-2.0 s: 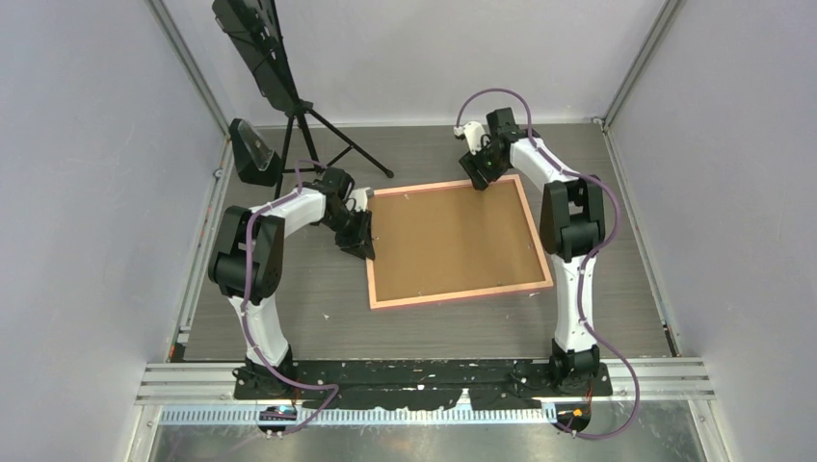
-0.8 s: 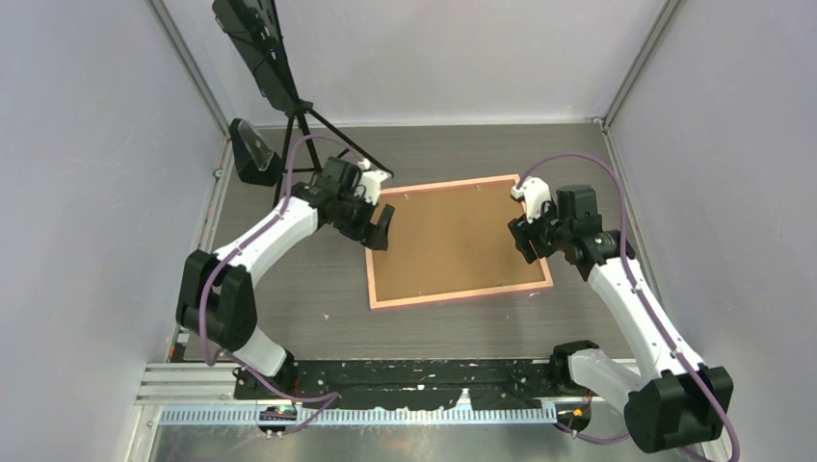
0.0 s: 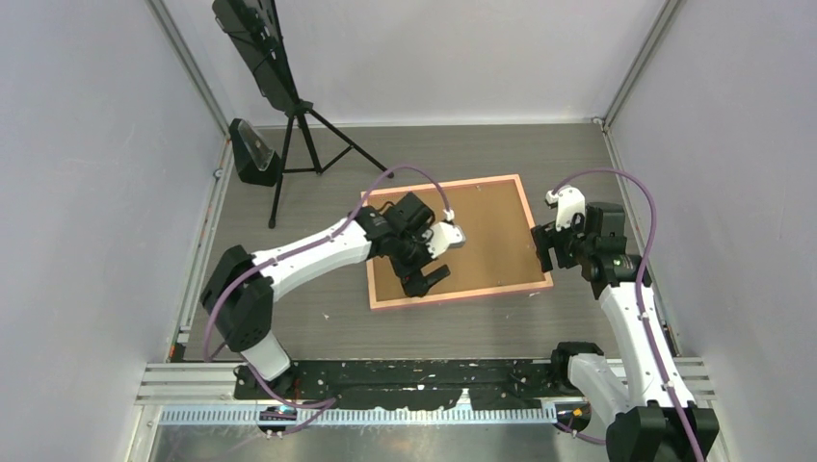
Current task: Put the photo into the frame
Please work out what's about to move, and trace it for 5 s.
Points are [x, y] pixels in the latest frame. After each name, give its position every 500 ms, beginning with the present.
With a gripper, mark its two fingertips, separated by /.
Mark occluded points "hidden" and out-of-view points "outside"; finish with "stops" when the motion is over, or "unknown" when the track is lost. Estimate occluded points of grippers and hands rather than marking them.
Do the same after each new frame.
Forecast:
robot's left gripper: [411, 263]/[424, 294] [429, 283]/[436, 308] [432, 292]/[436, 309] [432, 294]/[435, 306] [432, 295]/[435, 304] [433, 301]/[434, 302] [435, 301]/[435, 302] [443, 293]/[443, 294] [444, 292]/[444, 293] [445, 293]/[445, 294] [443, 277]/[447, 290]
robot's right gripper: [537, 254]/[569, 241] [537, 254]/[569, 241] [539, 253]/[571, 241] [541, 253]/[574, 241] [542, 253]/[574, 241] [539, 253]/[570, 241] [528, 272]/[549, 247] [522, 296]/[534, 266] [522, 289]/[531, 259] [523, 285]/[529, 259] [526, 263]/[527, 255]

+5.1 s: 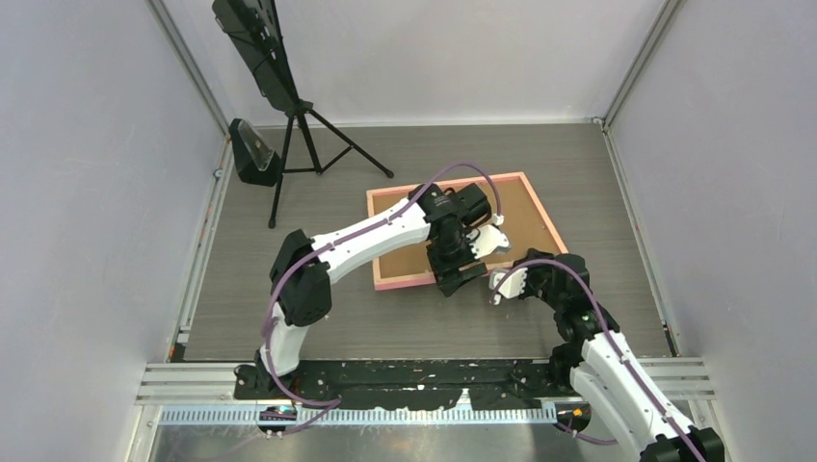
pink picture frame with cat photo: [460, 227] [460, 221] [462, 216] [469, 213] [477, 210] [486, 207] [497, 206] [508, 201] [502, 204] [493, 208] [486, 212]
robot's left gripper: [443, 273]/[450, 295] [429, 218]/[443, 256] [409, 178]/[429, 220] [391, 170]/[415, 212] [384, 178]/[410, 219] [377, 182]/[403, 222] [377, 185]/[403, 224] [378, 186]/[404, 226] stops
robot's right gripper: [527, 260]/[529, 251] [532, 245]/[535, 234] [531, 241]/[535, 229] [532, 234]/[536, 223] [529, 226]/[535, 217] [527, 218]/[534, 211] [532, 213]/[540, 208] [541, 209]/[550, 207] [547, 209]/[556, 208] [542, 217]/[549, 219] [536, 232]/[542, 234]

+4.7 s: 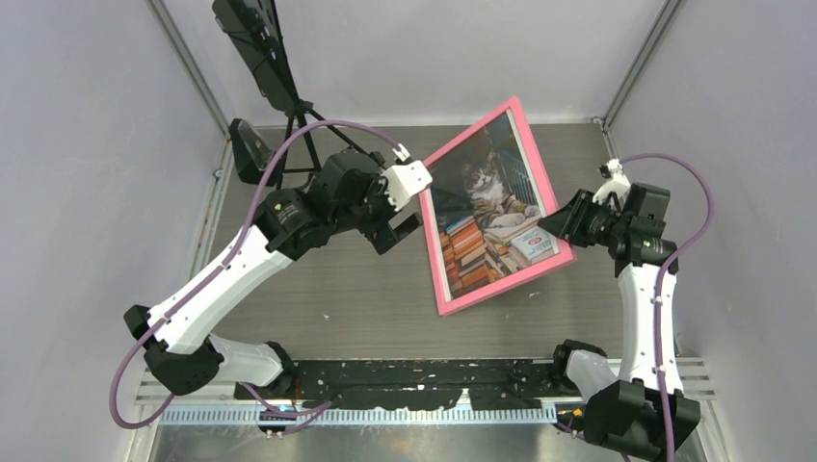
pink picture frame with cat photo: [490, 209] [484, 213] [479, 214] [479, 218] [481, 221] [481, 223] [480, 225] [480, 226] [480, 226] [477, 227] [471, 228]
robot's right gripper: [540, 224]/[547, 226] [535, 234]/[541, 237] [532, 239]/[537, 242] [535, 243]/[539, 248] [539, 248]/[545, 255] [539, 250]/[548, 261] [542, 252]/[555, 264] [541, 252]/[555, 264] [536, 251]/[552, 260] [531, 252]/[549, 258] [523, 258]/[541, 263]

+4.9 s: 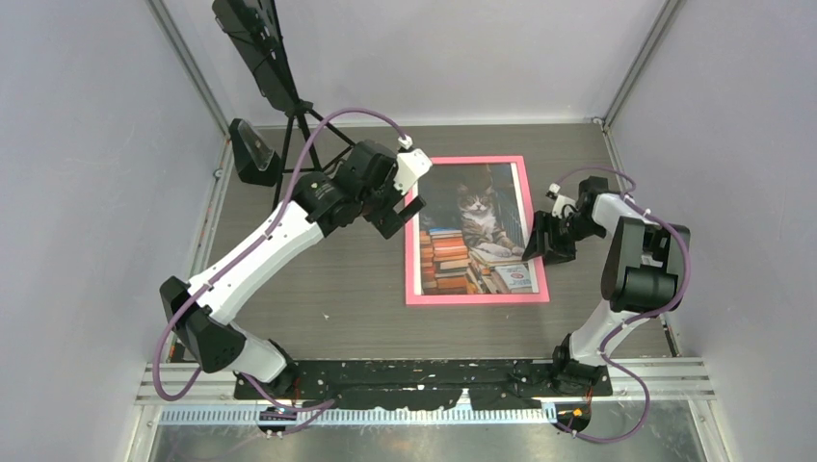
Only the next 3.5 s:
robot's left gripper: [369, 187]/[397, 219] [341, 199]/[373, 222] [306, 202]/[342, 213] [283, 193]/[323, 199] [277, 208]/[318, 215] [284, 216]/[323, 224] [276, 213]/[317, 220] [276, 216]/[316, 222]
robot's right gripper: [523, 258]/[541, 263] [533, 236]/[555, 237] [563, 220]/[603, 217] [575, 230]/[617, 232] [575, 232]/[619, 234] [572, 237]/[616, 239] [575, 238]/[619, 241] [579, 238]/[624, 242]

